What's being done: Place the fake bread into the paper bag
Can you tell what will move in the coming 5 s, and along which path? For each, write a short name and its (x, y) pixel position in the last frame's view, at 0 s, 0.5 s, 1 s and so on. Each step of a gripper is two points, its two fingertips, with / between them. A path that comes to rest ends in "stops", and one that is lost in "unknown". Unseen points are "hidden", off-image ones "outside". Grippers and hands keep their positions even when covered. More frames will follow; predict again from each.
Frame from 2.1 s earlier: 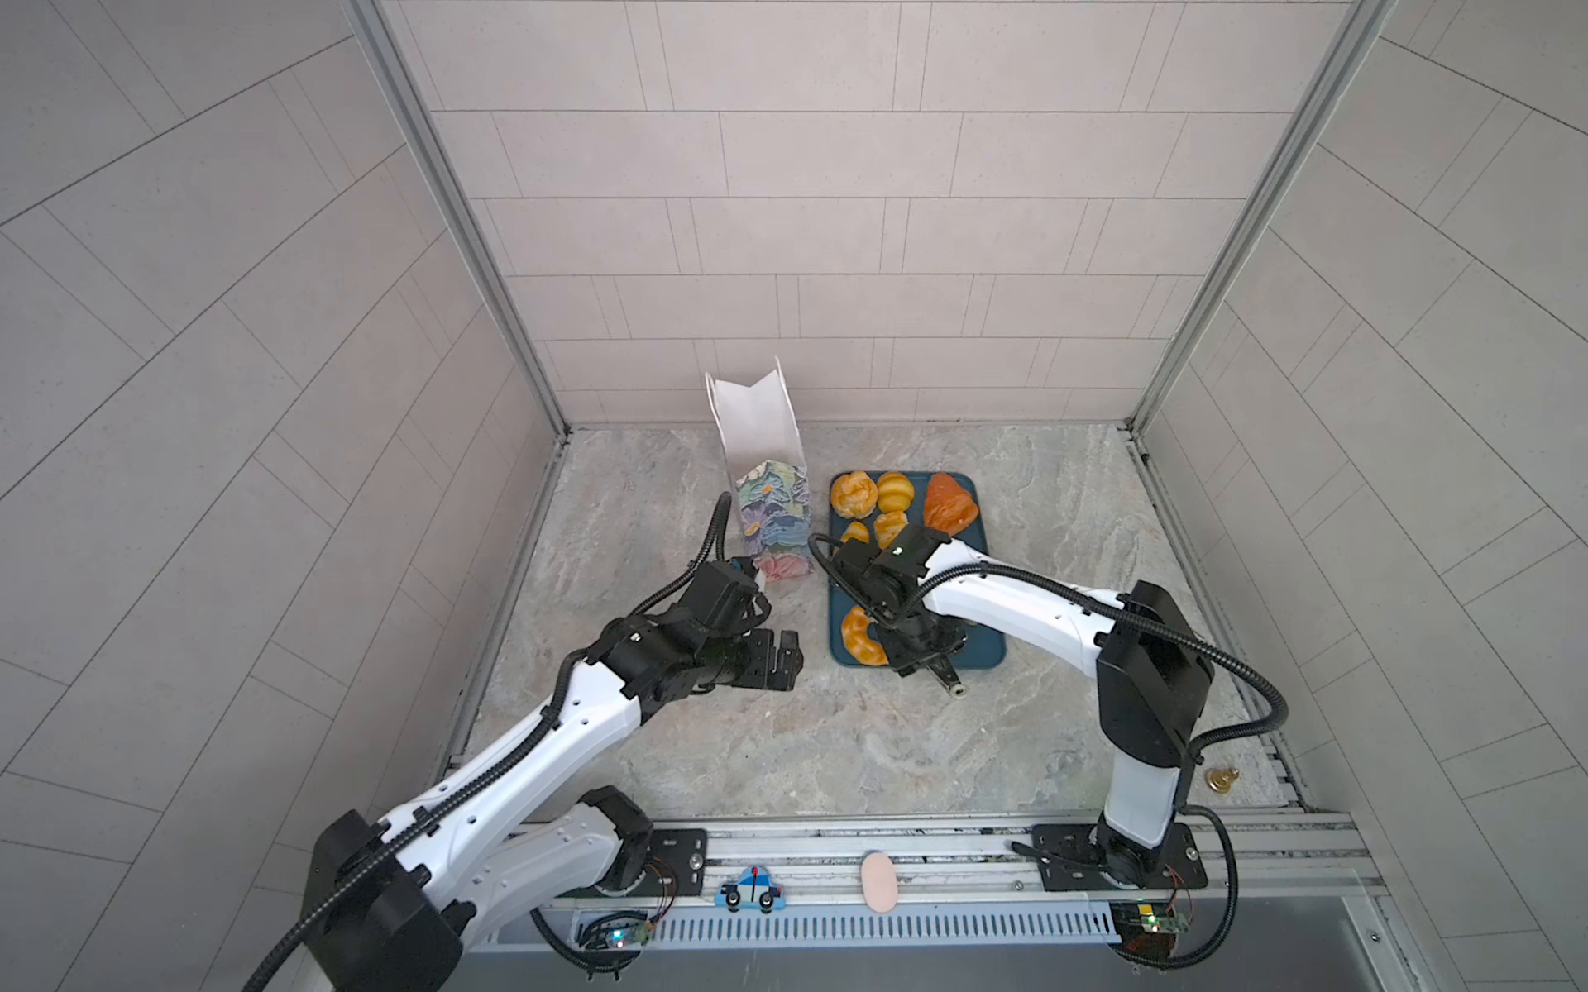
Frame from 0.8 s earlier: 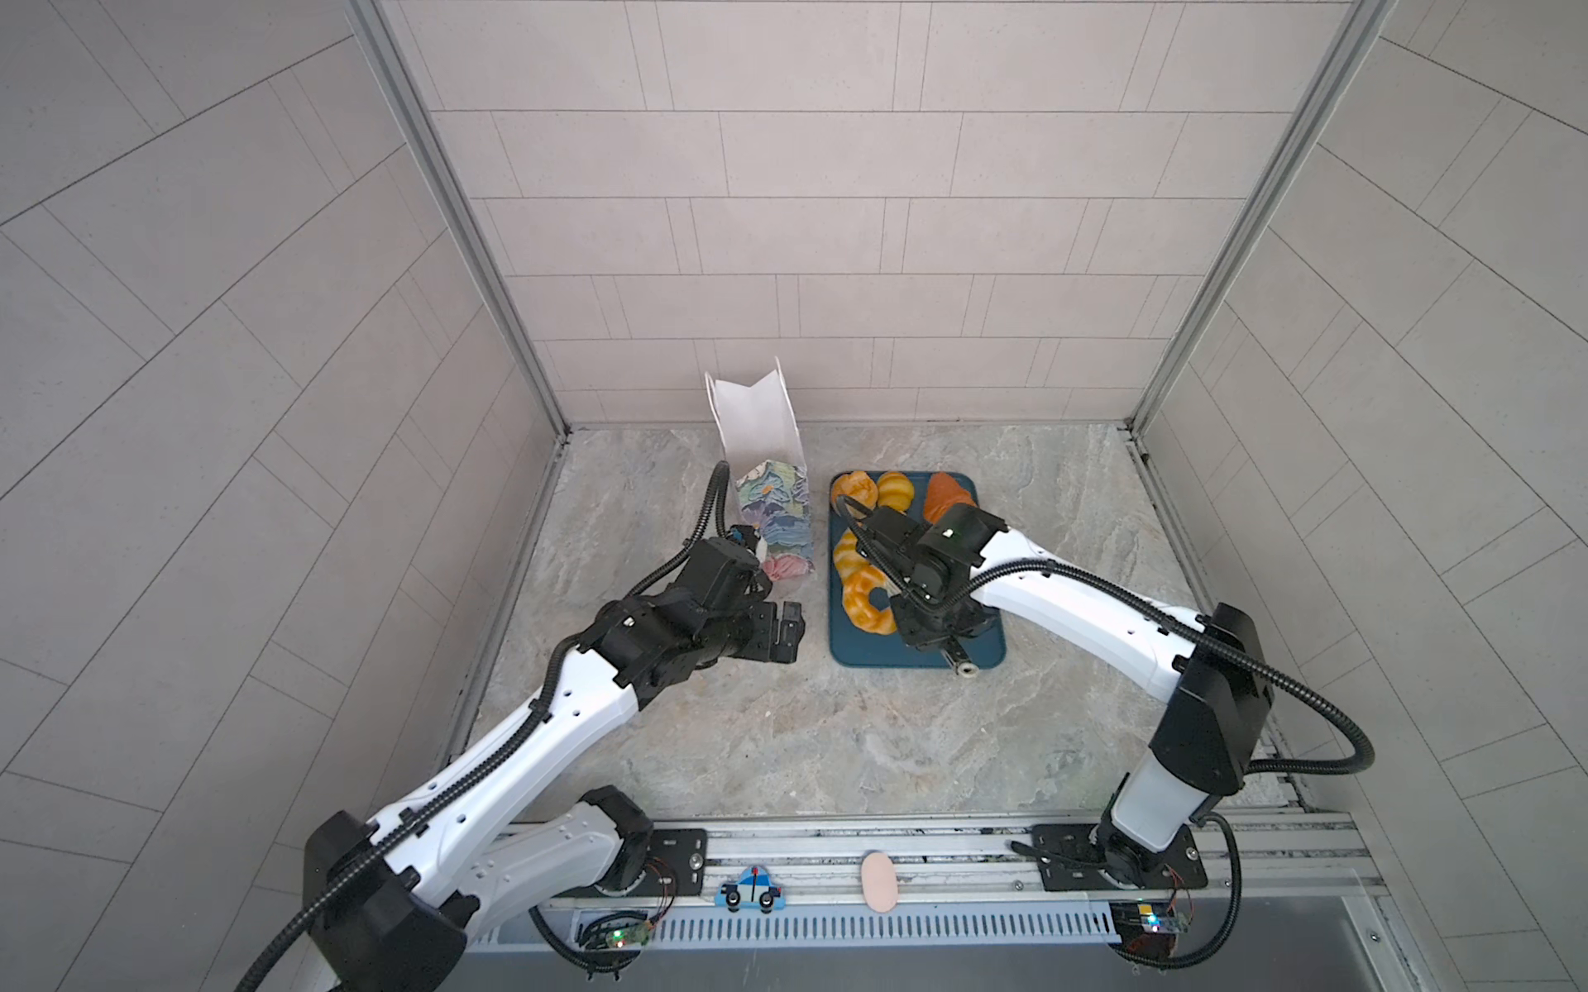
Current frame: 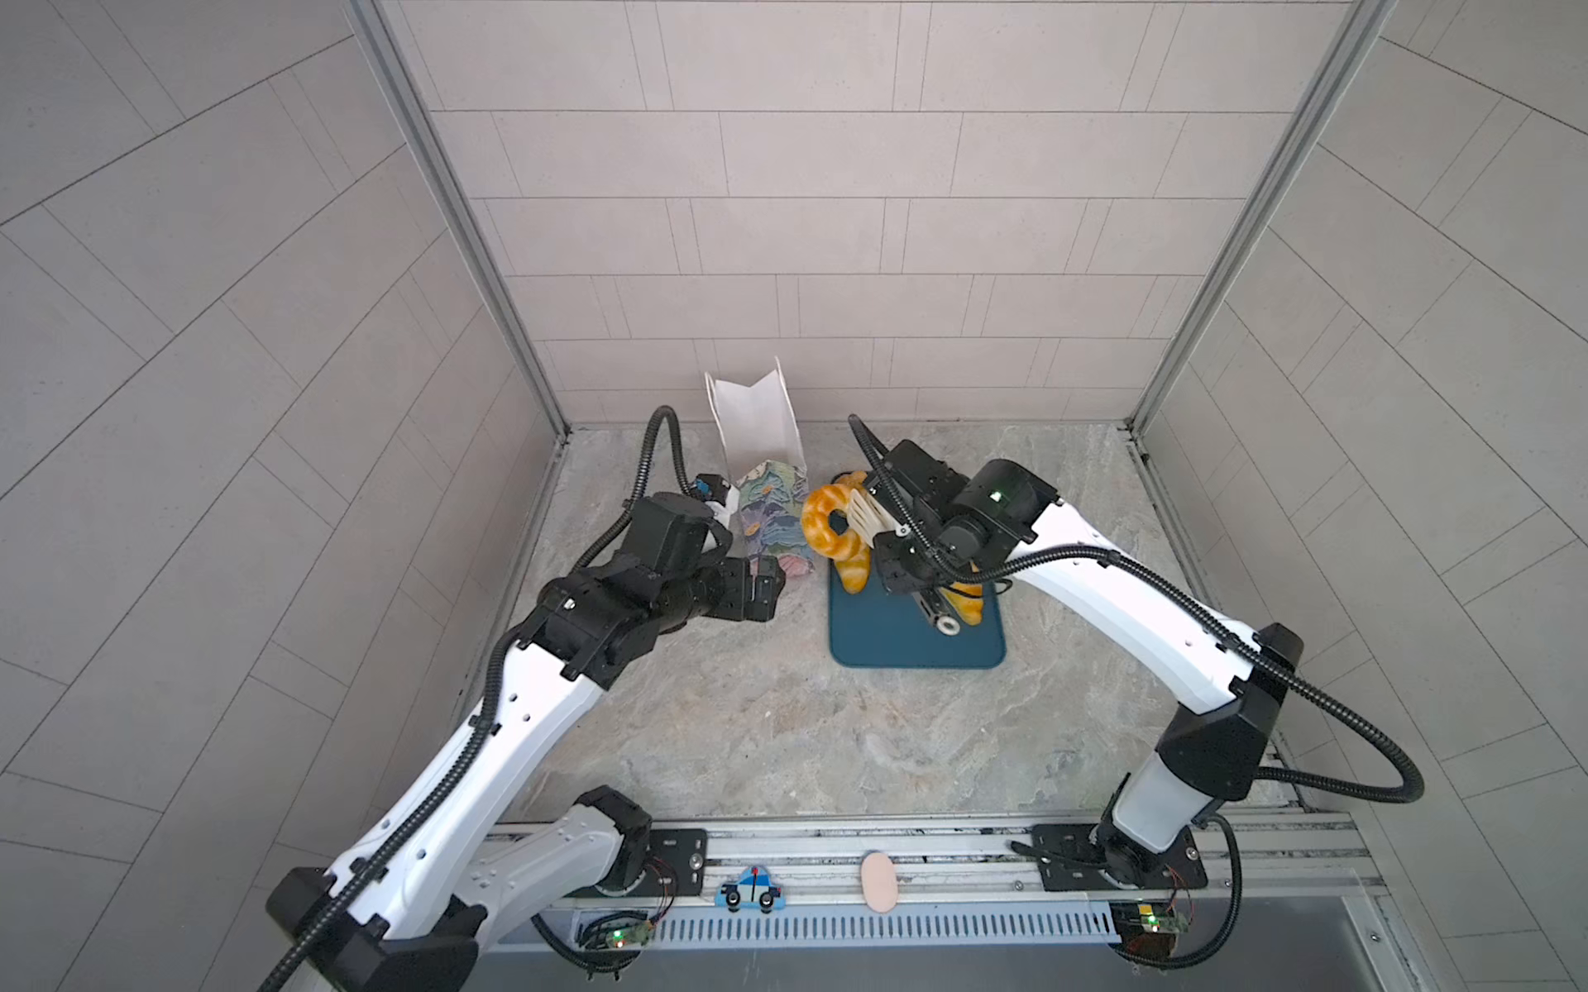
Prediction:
ring-shaped bread: (834, 518) (811, 464) (780, 429) (755, 408) (760, 436) (766, 465) hidden hidden hidden hidden hidden
white-tipped tongs: (898, 560) (888, 521) (851, 486) (821, 462) (818, 476) (814, 491) (814, 491) (826, 496) (876, 528) (934, 565) (978, 613)
left gripper: (784, 583)/(774, 560) (754, 551)/(739, 528) (745, 544)/(727, 523) (738, 539)/(718, 519) (741, 542)/(720, 522) (744, 545)/(722, 525) (744, 546)/(722, 526) (749, 551)/(724, 528) (777, 568)/(754, 548) (818, 589)/(802, 569) (844, 608)/(829, 585)
right gripper: (883, 556)/(903, 541) (876, 516)/(896, 501) (839, 484)/(860, 471) (808, 461)/(831, 449) (803, 474)/(828, 460) (798, 486)/(824, 471) (791, 489)/(826, 471) (806, 496)/(841, 479) (856, 531)/(891, 513) (920, 572)/(953, 555) (963, 615)/(995, 600)

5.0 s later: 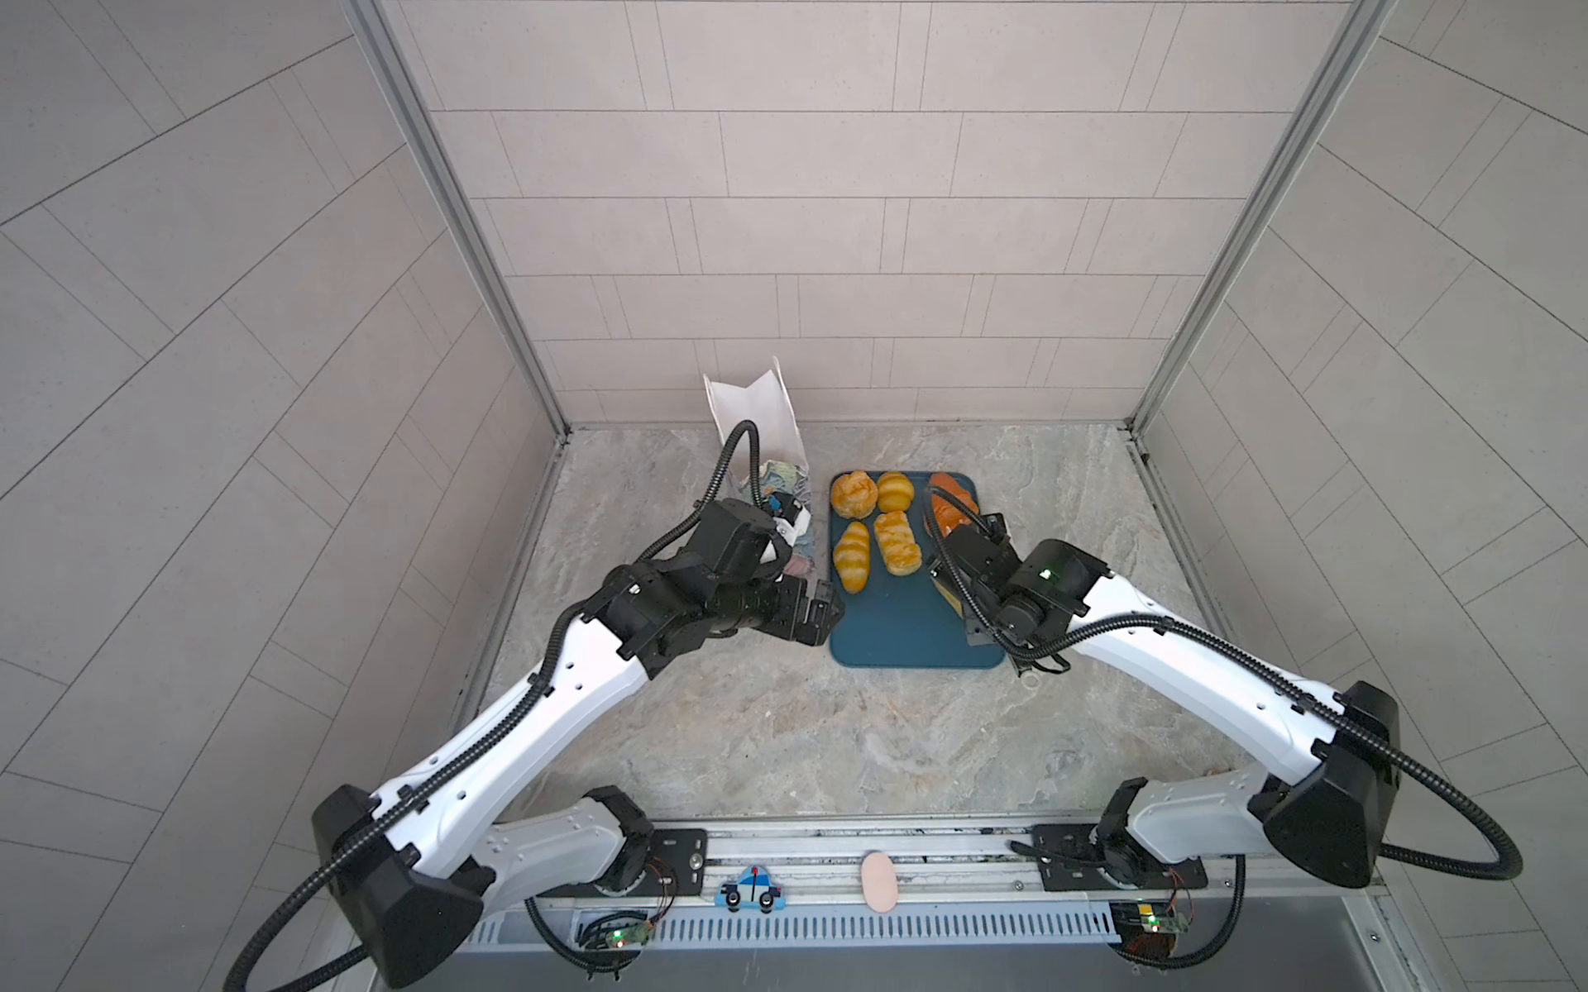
long croissant: (958, 580) (958, 580) (958, 580) hidden hidden hidden hidden hidden hidden (950, 553) (923, 532)
white-tipped tongs: (978, 613) (976, 627) (975, 635) (972, 631) (968, 622) (965, 615) (965, 608) (969, 603) (973, 599) (978, 595) (953, 578)
left gripper: (844, 608)/(829, 585) (862, 628)/(847, 606) (868, 637)/(856, 615) (863, 637)/(851, 615) (861, 637)/(849, 615) (861, 637)/(849, 615) (861, 637)/(849, 615) (855, 632)/(843, 610) (849, 627)/(837, 605) (844, 622)/(831, 600) (819, 606)/(807, 583)
right gripper: (963, 615)/(995, 600) (959, 627)/(991, 615) (958, 632)/(990, 620) (955, 629)/(987, 617) (950, 622)/(983, 610) (948, 615)/(980, 603) (948, 610)/(978, 598) (953, 605)/(981, 594) (958, 600)/(984, 589) (963, 595)/(988, 585) (940, 578)/(964, 567)

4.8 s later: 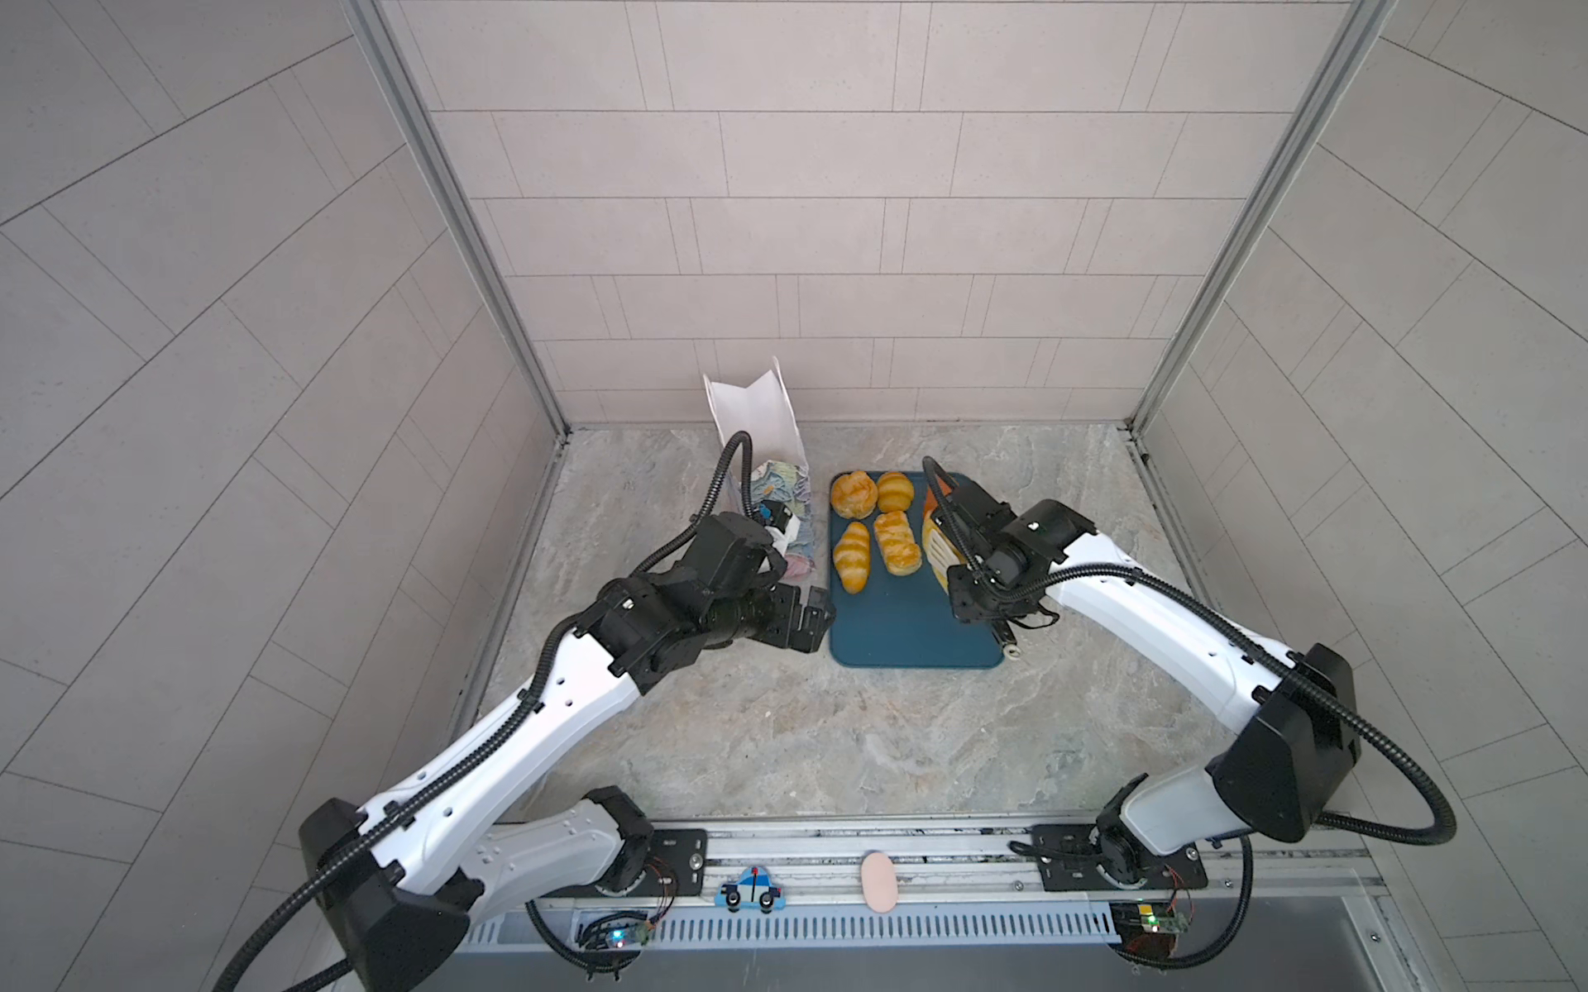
long croissant: (943, 546) (901, 517) (856, 482) (796, 462) (762, 441) (757, 418) (756, 402) (763, 400) (771, 415) (762, 456) (757, 484)
white-tipped tongs: (970, 588) (933, 566) (898, 541) (847, 519) (812, 493) (803, 468) stops
left gripper: (834, 615)/(824, 593) (802, 595)/(788, 572) (776, 577)/(758, 555) (765, 569)/(745, 546) (766, 569)/(746, 546) (768, 570)/(748, 548) (769, 566)/(748, 544) stops
right gripper: (955, 588)/(980, 578) (921, 566)/(946, 554) (888, 544)/(913, 531) (837, 526)/(862, 512) (801, 500)/(826, 486) (791, 475)/(816, 462) (787, 460)/(811, 448) stops

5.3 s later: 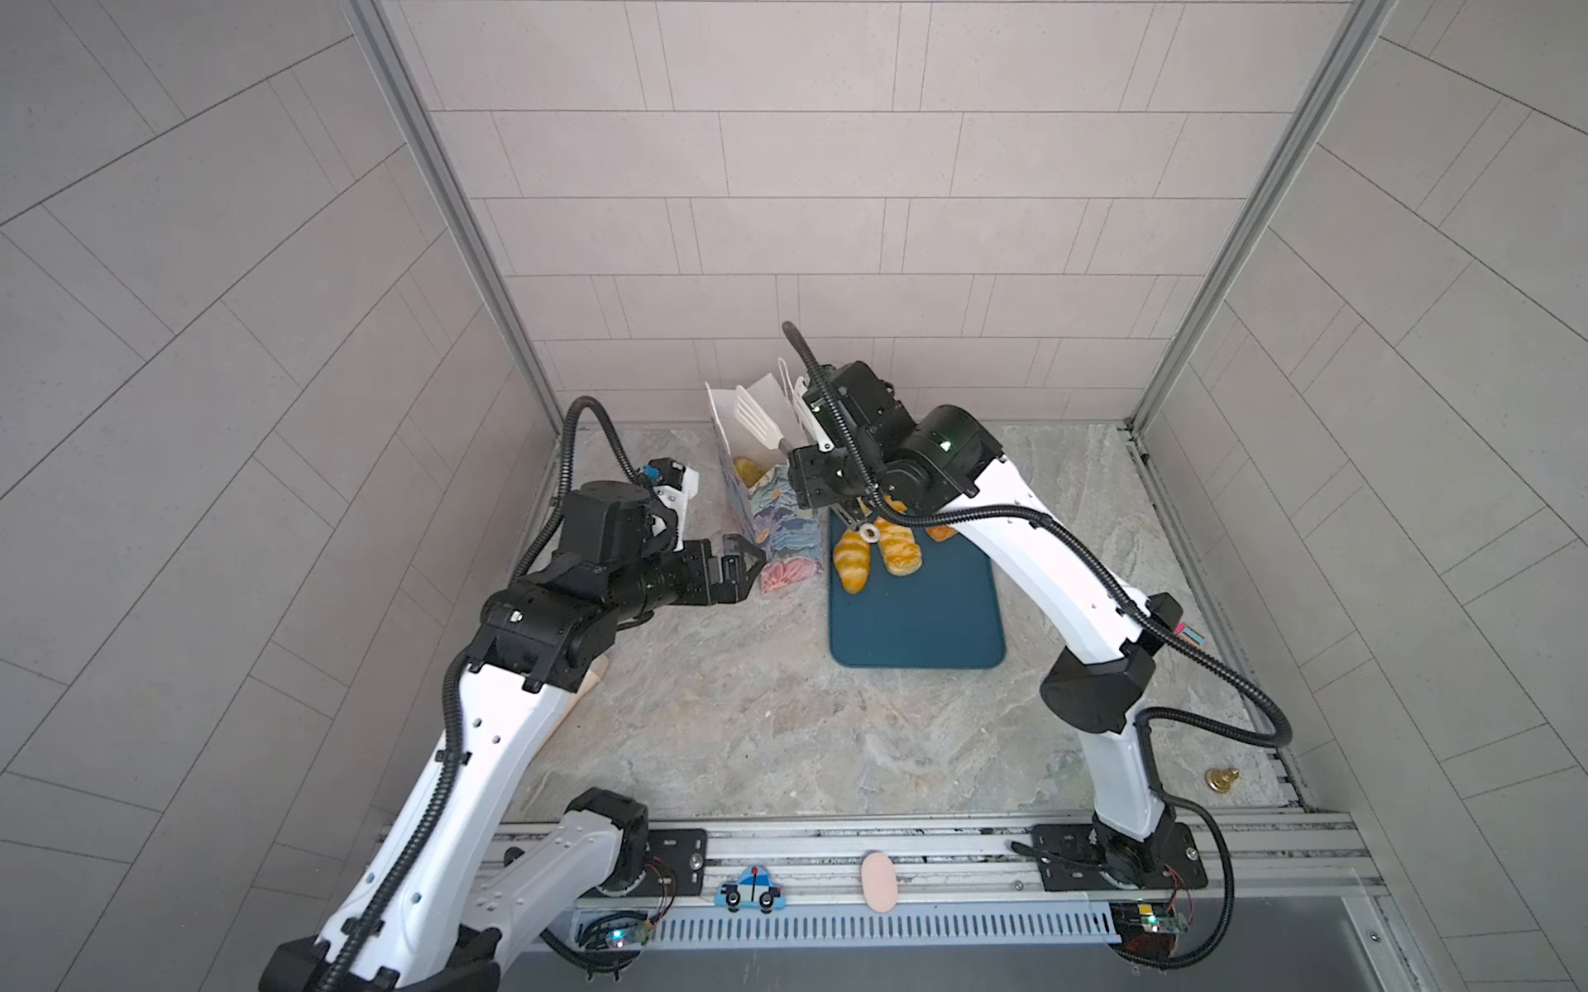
white-tipped tongs: (809, 456) (863, 487) (911, 543) (928, 580) (927, 596) (925, 602) (921, 596) (918, 588) stops
left gripper: (764, 558)/(742, 536) (795, 579)/(775, 559) (822, 593)/(806, 571) (835, 610)/(822, 587) (837, 625)/(825, 602) (834, 634)/(824, 610) (834, 631)/(824, 608) (835, 627)/(825, 605) stops
right gripper: (791, 464)/(826, 449) (845, 492)/(880, 475) (894, 545)/(927, 527) (911, 580)/(943, 563) (908, 594)/(941, 578) (905, 599)/(937, 584) (901, 594)/(934, 579) (898, 587)/(930, 572) stops

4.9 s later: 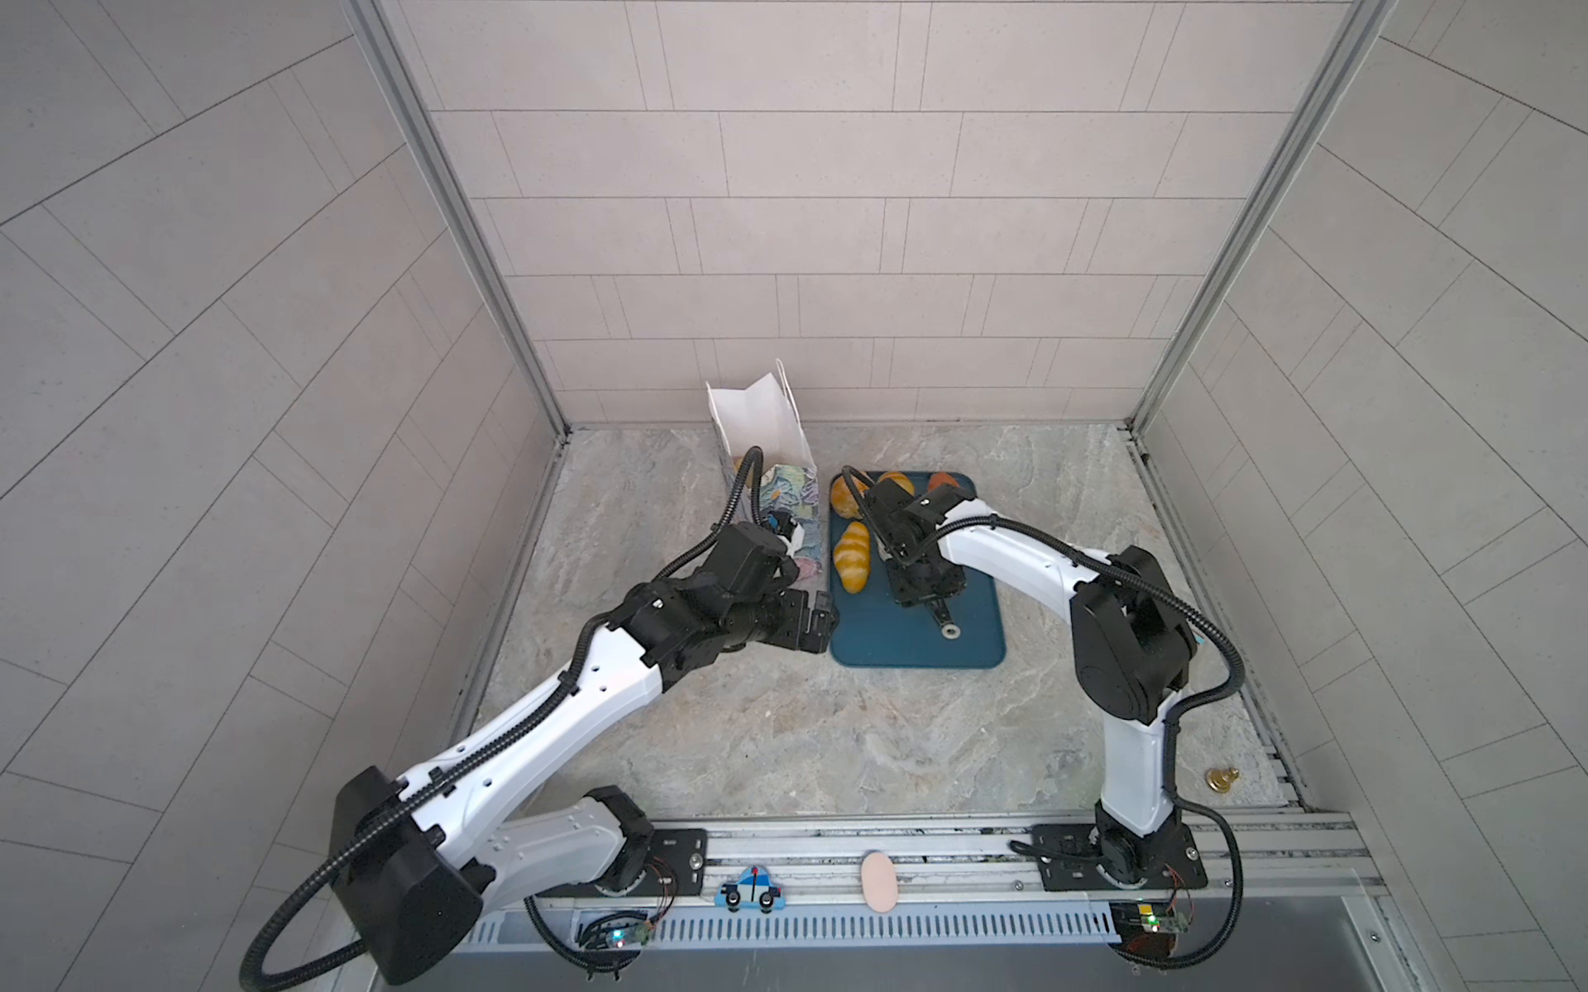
ridged bread loaf: hidden hidden (893, 526) (880, 515) (862, 495) (825, 464) (776, 432) (764, 400) (768, 423) (777, 474) (777, 473)
white-tipped tongs: (913, 578) (920, 572) (918, 569) (912, 565) (901, 561) (871, 541) (825, 508) (803, 464) stops
left gripper: (836, 618)/(826, 595) (832, 617)/(822, 594) (819, 609)/(807, 589) (792, 589)/(777, 572) (766, 572)/(748, 555) (759, 563)/(739, 545) stops
right gripper: (896, 575)/(921, 563) (903, 572)/(928, 560) (903, 569)/(928, 556) (898, 565)/(923, 553) (889, 564)/(914, 552) (861, 546)/(886, 534) (815, 516)/(840, 503) (796, 476)/(821, 463) stops

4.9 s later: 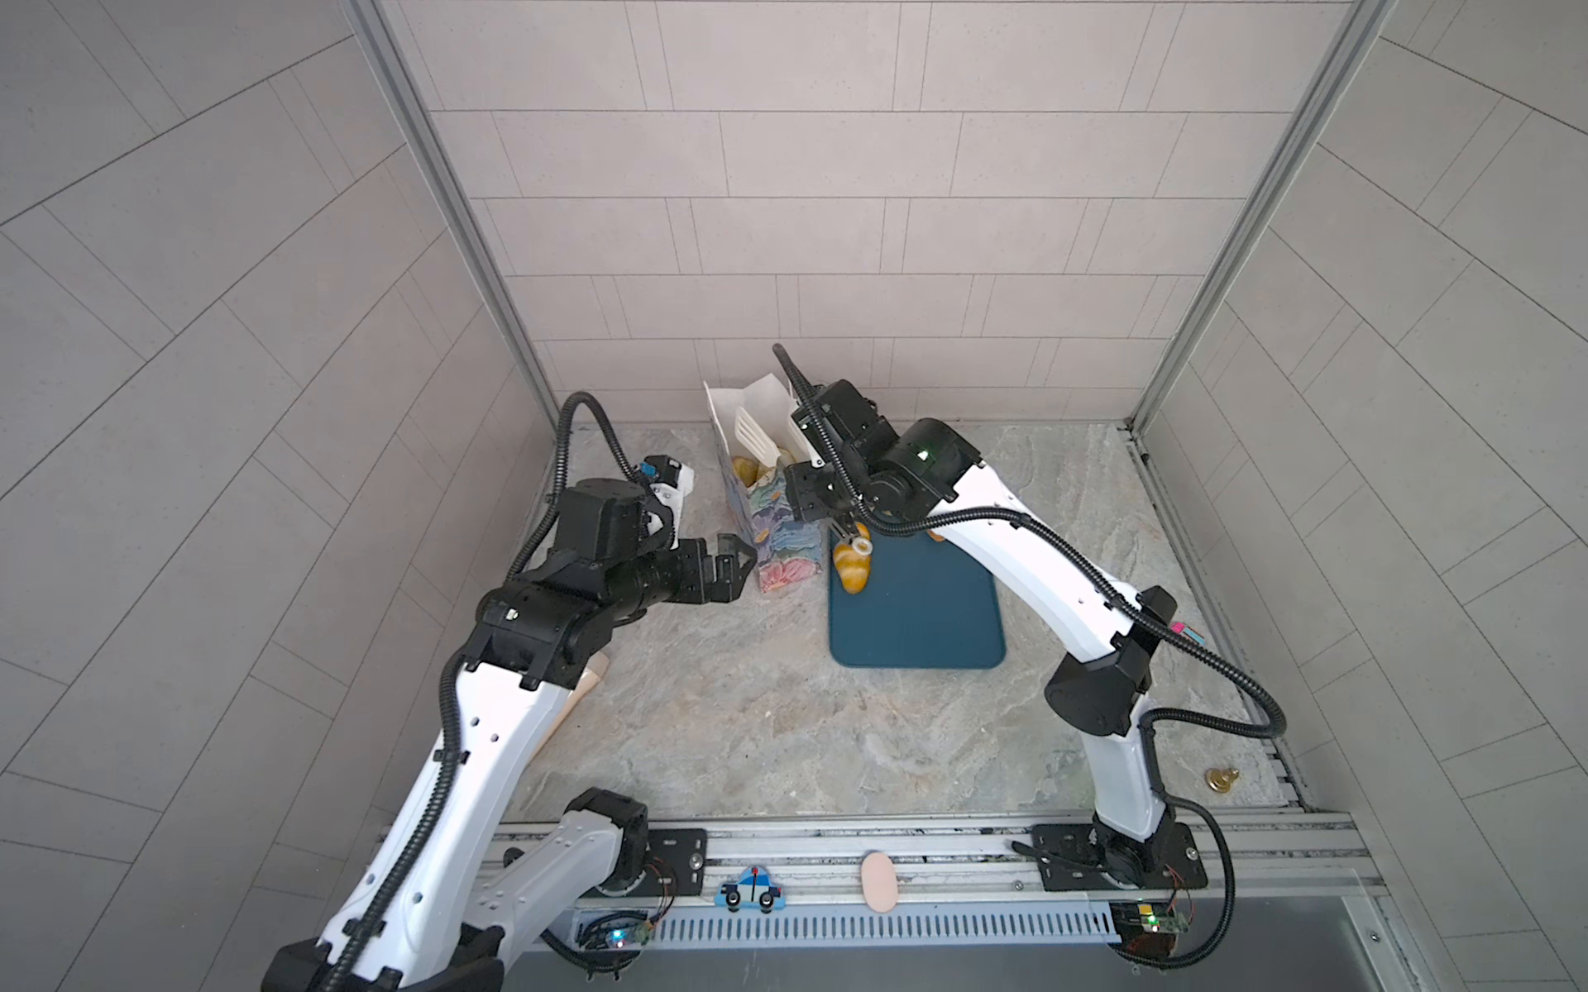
white-tipped tongs: (801, 471) (826, 466) (888, 518) (904, 567) (888, 608) (873, 618) (876, 608) (890, 603) (885, 591) (883, 586) (879, 579)
left gripper: (754, 556)/(734, 536) (759, 560)/(739, 541) (787, 583)/(769, 563) (804, 598)/(787, 578) (804, 610)/(789, 590) stops
right gripper: (787, 476)/(821, 461) (811, 474)/(846, 459) (873, 526)/(906, 508) (887, 570)/(919, 553) (871, 608)/(903, 590) (856, 618)/(888, 600) (858, 608)/(891, 593) (873, 603)/(903, 587) (866, 593)/(896, 575) (863, 587)/(892, 571) (859, 581)/(885, 566)

